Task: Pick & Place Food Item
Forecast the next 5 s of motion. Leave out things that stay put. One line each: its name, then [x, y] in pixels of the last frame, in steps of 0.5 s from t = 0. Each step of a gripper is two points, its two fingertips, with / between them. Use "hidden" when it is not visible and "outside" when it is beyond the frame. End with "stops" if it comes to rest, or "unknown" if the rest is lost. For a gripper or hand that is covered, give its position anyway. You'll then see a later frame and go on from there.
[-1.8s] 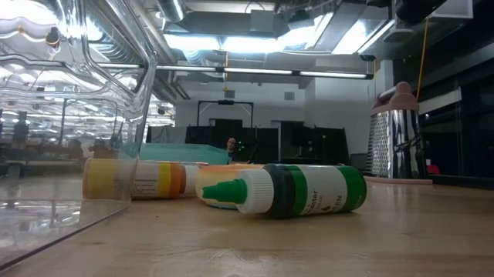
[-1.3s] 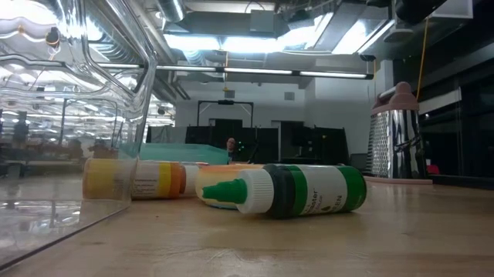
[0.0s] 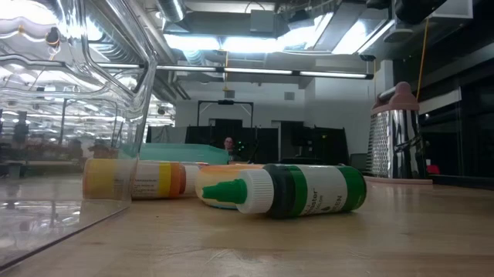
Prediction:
yellow candy color bottle: hidden hidden [163, 12] [97, 29] [17, 11] hidden hidden hidden hidden hidden hidden
robot's left gripper: outside outside outside [100, 7]/outside outside outside outside outside outside outside outside

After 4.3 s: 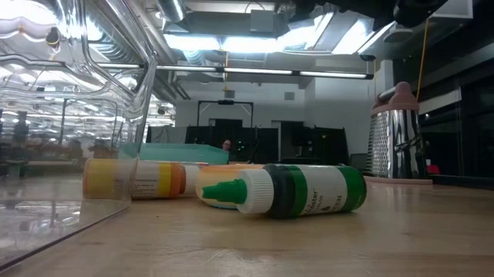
robot's left gripper: outside outside outside outside [171, 85]/[182, 84] [145, 149]/[156, 149] [138, 159]/[152, 160] [148, 164]/[162, 165] [140, 168]/[155, 169] [126, 188]/[140, 190] [149, 163]/[157, 164]

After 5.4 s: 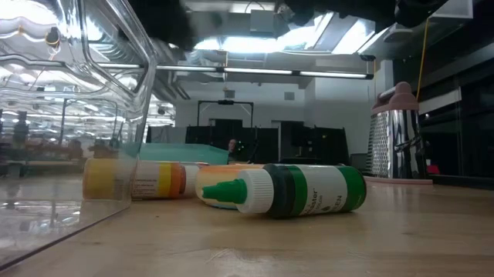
green candy color bottle: [197, 25] hidden hidden hidden hidden hidden hidden hidden [294, 43] [297, 38] [301, 33]
robot's left gripper: [192, 53]/[198, 47] outside outside outside outside outside outside outside [216, 21]/[218, 19] [249, 18]/[249, 24] [270, 12]/[270, 23]
robot's right gripper: outside outside outside outside outside outside outside [280, 47]/[276, 51] [290, 55]/[284, 60] [296, 43]/[288, 50] [297, 41]/[289, 49]

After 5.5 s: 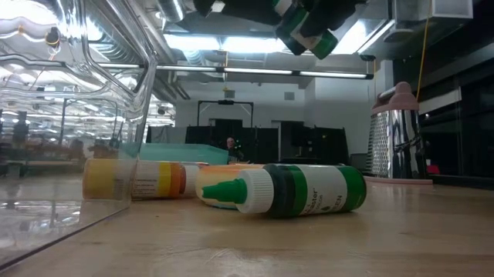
green candy color bottle: [304, 27] [307, 36] [308, 36] [308, 35] [309, 34] [309, 33] [303, 27] [248, 56] [168, 40] [121, 31] [123, 30]
robot's left gripper: [284, 12]/[281, 21] [293, 22]/[288, 31] [286, 30]/[282, 36] [289, 26]/[285, 33] [289, 25]/[285, 33] [289, 25]/[286, 31] [283, 15]/[280, 20] [232, 43]/[227, 46] [153, 30]/[143, 26] outside outside
robot's right gripper: [300, 37]/[291, 45] [303, 44]/[294, 52] [304, 44]/[295, 51] [305, 42]/[296, 50] [305, 41]/[296, 49] [305, 41]/[296, 49] [305, 37]/[289, 52] [308, 38]/[292, 51] [303, 45]/[290, 56] [299, 45]/[286, 54] [297, 44]/[284, 53]

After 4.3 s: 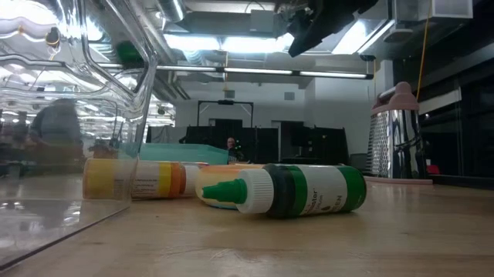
green candy color bottle: [120, 31] [122, 30] [125, 30] [127, 29] [129, 28] [122, 44] [110, 90] [127, 116] [124, 123] [120, 128] [120, 128]
clear plastic bin: [69, 123] [76, 125] [82, 126] [89, 128] stops
robot's left gripper: [107, 11]/[96, 0] outside outside outside outside [114, 10]/outside [110, 63]/[89, 50] [125, 81]/[104, 69] [119, 90]/[97, 79] [120, 91]/[79, 69] [150, 13]/outside

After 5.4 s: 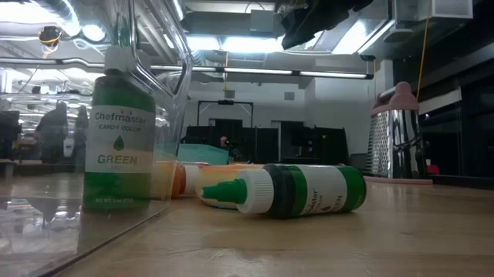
green candy color bottle: [291, 191] [291, 191] [291, 191] [291, 191] [291, 191] [291, 191] [292, 191] [292, 186] [290, 173] [287, 21] [272, 12]
robot's left gripper: outside outside [106, 41]/[105, 35] outside [183, 21]/[171, 10] [202, 11]/outside [208, 15]/[202, 5] [207, 17]/[200, 8] [206, 16]/[199, 6] [208, 7]/outside outside
robot's right gripper: [295, 39]/[281, 48] outside [207, 25]/[204, 39] [272, 37]/[264, 55] [309, 54]/[303, 72] [342, 124]/[321, 138] [357, 157]/[316, 168] [333, 193]/[301, 197] [329, 179]/[308, 183] outside [274, 39]/[272, 45]

